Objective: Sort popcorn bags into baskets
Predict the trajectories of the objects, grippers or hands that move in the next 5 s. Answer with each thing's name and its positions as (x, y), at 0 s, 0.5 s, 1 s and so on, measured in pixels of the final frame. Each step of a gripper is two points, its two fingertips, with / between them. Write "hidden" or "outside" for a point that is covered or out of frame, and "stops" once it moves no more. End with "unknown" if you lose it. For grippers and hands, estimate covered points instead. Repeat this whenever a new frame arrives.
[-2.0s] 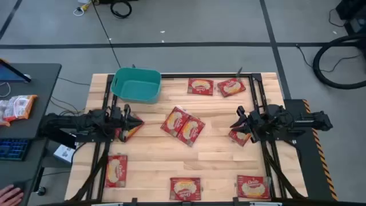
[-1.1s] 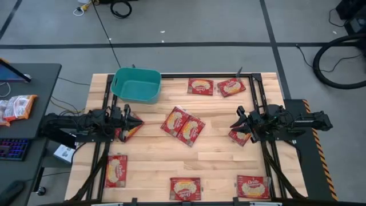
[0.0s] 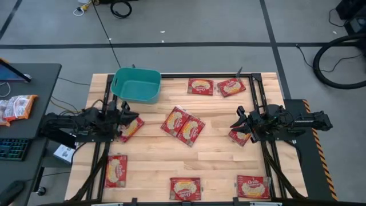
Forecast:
red popcorn bag: (129, 128) (129, 128) (129, 128) (129, 128) (129, 131) (134, 141) (142, 142) (142, 142) (141, 143) (138, 144) (136, 146)
robot's left gripper: (139, 113)/(139, 114) (142, 111)/(142, 112) (134, 124)/(135, 125) (123, 122)/(128, 125) (125, 122)/(129, 127) (142, 137)/(145, 142) (144, 132)/(144, 139) (147, 130)/(144, 137) (143, 134)/(140, 139) (137, 135)/(134, 141) (136, 138)/(135, 141)

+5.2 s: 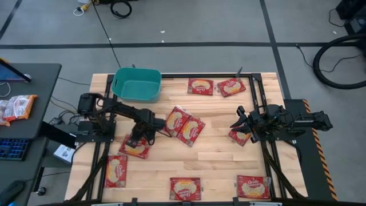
teal plastic basket: (136, 85) (136, 85) (136, 85) (136, 85) (135, 85) (133, 85) (133, 85) (134, 86) (134, 87) (142, 88) (154, 90)
red popcorn bag: (135, 146) (140, 124) (139, 91) (125, 81) (122, 84) (120, 85) (120, 86) (124, 88) (132, 89) (146, 89) (163, 89)
robot's left gripper: (134, 139)/(134, 140) (134, 123)/(134, 123) (127, 78)/(127, 78) (119, 79)/(119, 79) (119, 83)/(119, 83) (114, 82)/(114, 82) (115, 84)/(115, 84) (120, 89)/(120, 89) (124, 90)/(124, 90) (143, 90)/(143, 90) (162, 91)/(162, 91)
robot's right gripper: (231, 130)/(230, 127) (231, 130)/(230, 127) (231, 130)/(230, 127) (231, 130)/(230, 127) (231, 130)/(230, 127) (228, 120)/(228, 118) (240, 110)/(238, 108) (239, 110)/(238, 108) (236, 107)/(234, 105) (224, 107)/(224, 107) (201, 99)/(201, 99)

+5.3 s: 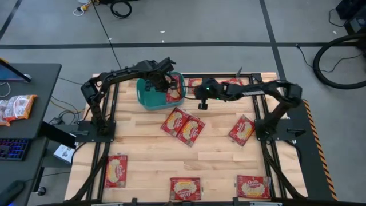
red popcorn bag: (175, 121) (174, 122) (174, 122) (174, 122) (174, 122) (174, 122) (174, 122) (174, 121) (168, 147) (163, 165) (163, 164)
red popcorn bag: (191, 131) (191, 131) (191, 131) (191, 131) (191, 131) (191, 131) (191, 131) (191, 131) (194, 138) (196, 143) (196, 143)
robot's left gripper: (167, 92)/(167, 92) (165, 95)/(165, 95) (168, 98)/(168, 98) (175, 97)/(175, 97) (177, 100)/(178, 103) (172, 90)/(173, 95) (149, 89)/(150, 94) (147, 109)/(147, 115) (139, 136)/(142, 143) (140, 165)/(143, 172) (159, 150)/(161, 157)
robot's right gripper: (194, 92)/(194, 92) (178, 99)/(178, 99) (171, 105)/(171, 105) (177, 103)/(177, 103) (179, 102)/(179, 102) (179, 102)/(179, 102) (187, 111)/(187, 111) (179, 127)/(179, 126) (173, 150)/(173, 150) (180, 159)/(180, 158) (177, 179)/(177, 179)

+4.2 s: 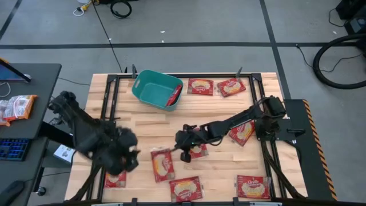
red popcorn bag: (163, 165) (163, 165) (163, 164) (163, 164) (161, 162) (161, 162) (161, 161) (159, 158) (157, 156) (153, 108) (147, 79)
robot's left gripper: (137, 146)/(140, 153) (141, 157)/(145, 163) (158, 141)/(158, 148) (144, 156)/(145, 163) (139, 169)/(139, 176) (144, 157)/(147, 164) (151, 153)/(154, 161) (153, 159)/(154, 164) (149, 158)/(149, 158) (144, 101)/(144, 102) (140, 79)/(141, 79)
robot's right gripper: (175, 147)/(175, 147) (181, 166)/(181, 166) (171, 184)/(171, 184) (173, 171)/(173, 170) (174, 150)/(175, 150) (182, 170)/(183, 170) (190, 173)/(190, 173) (190, 172)/(190, 172) (196, 166)/(196, 166) (206, 131)/(206, 131) (215, 93)/(215, 93)

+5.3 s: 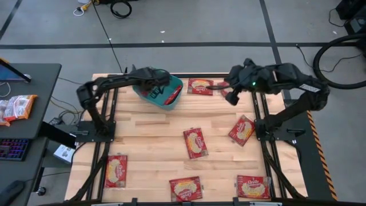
teal plastic basket: (157, 90) (154, 92) (151, 93) stops
red popcorn bag: (143, 88) (137, 89) (135, 92) stops
red popcorn bag: (196, 143) (196, 143) (196, 143) (196, 143) (196, 143) (196, 143) (196, 143) (191, 149) (186, 155) (184, 158) (184, 158)
robot's left gripper: (141, 84)/(142, 84) (134, 86)/(135, 86) (130, 95)/(131, 95) (129, 95)/(131, 97) (127, 92)/(130, 95) (151, 107)/(153, 110) (139, 136)/(140, 140) (134, 146)/(135, 151) (151, 147)/(152, 152) (176, 153)/(176, 164) (181, 149)/(184, 159)
robot's right gripper: (224, 81)/(224, 80) (226, 79)/(226, 79) (214, 96)/(214, 95) (210, 95)/(210, 95) (209, 95)/(209, 95) (209, 114)/(209, 114) (205, 129)/(205, 129) (189, 137)/(189, 137) (185, 150)/(185, 150) (218, 148)/(218, 148) (218, 153)/(218, 152)

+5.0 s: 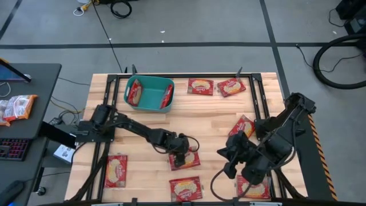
red popcorn bag: (184, 158) (174, 130) (164, 102) (157, 93) (153, 95) (149, 98) stops
robot's left gripper: (181, 149)/(184, 159) (179, 152)/(181, 156) (164, 118)/(164, 118) (133, 80)/(134, 81) (132, 91)/(133, 91) (131, 94)/(133, 95) (131, 93)/(135, 96) (123, 83)/(129, 85) (137, 95)/(143, 96) (139, 101)/(146, 102) (141, 98)/(148, 98)
robot's right gripper: (218, 153)/(218, 152) (215, 147)/(215, 147) (210, 134)/(210, 134) (205, 117)/(205, 117) (201, 117)/(201, 117) (207, 128)/(207, 127) (206, 115)/(206, 115) (201, 103)/(201, 98) (189, 104)/(191, 96) (193, 104)/(194, 96) (196, 106)/(198, 98)

